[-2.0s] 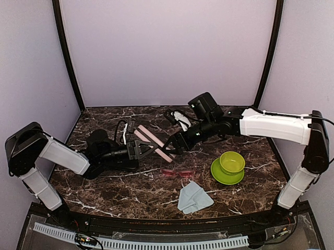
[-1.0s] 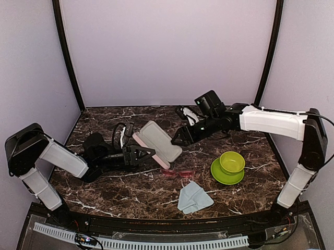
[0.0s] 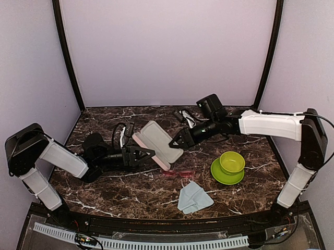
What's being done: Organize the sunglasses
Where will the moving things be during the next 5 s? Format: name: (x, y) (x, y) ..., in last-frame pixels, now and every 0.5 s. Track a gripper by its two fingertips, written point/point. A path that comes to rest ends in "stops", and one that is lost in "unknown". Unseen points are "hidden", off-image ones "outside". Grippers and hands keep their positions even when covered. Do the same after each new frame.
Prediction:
pink glasses case: (158, 145) (158, 146) (162, 141) (162, 146) (144, 172) (136, 184) stops
robot's left gripper: (154, 151)/(154, 153) (155, 152)/(154, 153) (150, 153)/(151, 156) (135, 158)/(141, 161) (102, 135)/(118, 132) (91, 133)/(107, 128) (93, 136)/(110, 132) (96, 137)/(112, 133) (103, 138)/(118, 135) (125, 147)/(136, 152) (150, 175)/(157, 183)
robot's right gripper: (170, 146)/(173, 144) (171, 146)/(173, 145) (173, 145)/(174, 144) (179, 142)/(180, 141) (155, 165)/(156, 163) (143, 176)/(144, 174) (144, 174)/(145, 170) (143, 180)/(146, 162) (165, 155)/(176, 142) (191, 181)/(200, 175) (190, 185)/(197, 181)

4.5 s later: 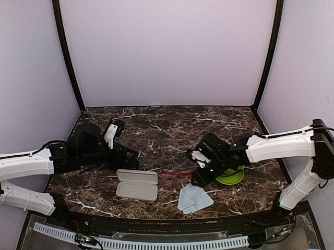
robot's left gripper: (127, 149)/(137, 153) (151, 176)/(159, 185) (163, 183)/(170, 192) (170, 186)/(176, 195) (179, 192)/(184, 199) (176, 194)/(182, 202) (179, 199)/(179, 199) (169, 204)/(170, 204) (177, 190)/(180, 194) (179, 183)/(184, 189) (183, 177)/(188, 182)
robot's right gripper: (192, 183)/(200, 177) (190, 186)/(197, 182) (189, 186)/(194, 182) (191, 183)/(192, 182) (198, 180)/(198, 180) (198, 182)/(199, 181) (194, 178)/(202, 175) (202, 192)/(210, 189) (205, 201)/(213, 198) (209, 201)/(214, 200) (211, 200)/(211, 200)

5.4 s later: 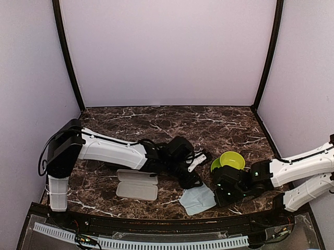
light blue cloth: (198, 199) (200, 200) (200, 200) (200, 200) (200, 199) (195, 196) (192, 189) (190, 187) (188, 191) (188, 197) (189, 196)
robot's left gripper: (198, 179)/(202, 185) (201, 180)/(205, 186) (202, 181)/(205, 185) (203, 182)/(204, 182) (194, 181)/(194, 181) (181, 179)/(182, 179) (179, 174)/(180, 175) (181, 174)/(181, 175) (177, 181)/(178, 182) (172, 188)/(172, 188) (175, 186)/(175, 186)
robot's right gripper: (216, 199)/(216, 199) (219, 201)/(220, 201) (219, 201)/(219, 201) (220, 200)/(220, 200) (219, 193)/(219, 193) (210, 184)/(211, 184) (206, 178)/(206, 178) (203, 175)/(203, 175) (202, 185)/(202, 185) (204, 191)/(204, 190) (205, 189)/(206, 189)

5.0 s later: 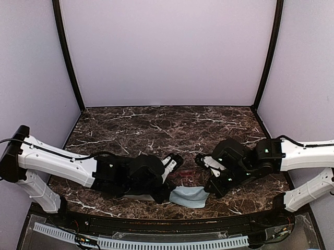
robot's left gripper: (175, 186)/(175, 186) (175, 193)/(176, 194) (173, 192)/(173, 193) (171, 191)/(171, 191) (171, 186)/(172, 187) (171, 178)/(172, 179) (172, 182)/(172, 183) (172, 185)/(172, 186) (172, 190)/(172, 190) (171, 192)/(172, 193) (171, 194)/(171, 194)
robot's right gripper: (205, 189)/(206, 189) (205, 194)/(205, 194) (204, 194)/(205, 194) (205, 191)/(206, 191) (205, 187)/(205, 187) (203, 182)/(203, 182) (201, 181)/(201, 181) (201, 189)/(202, 188) (199, 194)/(200, 193) (200, 198)/(201, 197) (199, 200)/(200, 199)

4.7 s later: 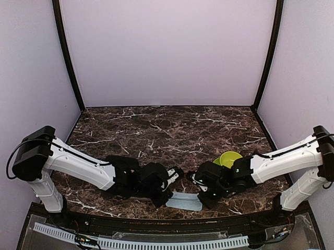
robot's left gripper: (171, 194)/(172, 194) (170, 194)/(170, 195) (170, 195)/(170, 196) (170, 197)/(170, 197) (169, 198)/(170, 199) (168, 200)/(170, 203) (164, 198)/(170, 207) (166, 185)/(173, 193) (168, 187)/(173, 194) stops
robot's right gripper: (200, 199)/(201, 198) (199, 201)/(199, 200) (198, 201)/(199, 200) (199, 202)/(200, 201) (197, 204)/(198, 203) (196, 208)/(198, 205) (196, 205)/(202, 199) (200, 196)/(208, 192) (199, 195)/(206, 192) (200, 196)/(204, 194) (200, 196)/(203, 194)

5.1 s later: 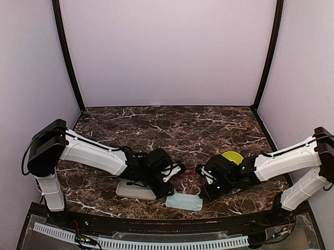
light blue cloth: (184, 201) (184, 201) (184, 201) (185, 202) (185, 198) (182, 195) (173, 191) (157, 191) (147, 191) (139, 190) (137, 189)
robot's left gripper: (169, 190)/(173, 195) (169, 190)/(173, 195) (170, 192)/(171, 193) (172, 193)/(173, 193) (173, 191)/(173, 192) (172, 186)/(172, 186) (162, 184)/(162, 185) (144, 186)/(145, 186) (130, 185)/(131, 186) (125, 184)/(125, 184) (124, 183)/(124, 183)
robot's right gripper: (200, 196)/(203, 194) (200, 196)/(203, 195) (201, 196)/(203, 195) (202, 195)/(202, 195) (201, 191)/(201, 191) (200, 191)/(200, 190) (188, 184)/(189, 184) (171, 184)/(172, 184) (155, 185)/(156, 185) (150, 183)/(150, 182) (148, 185)/(149, 184)

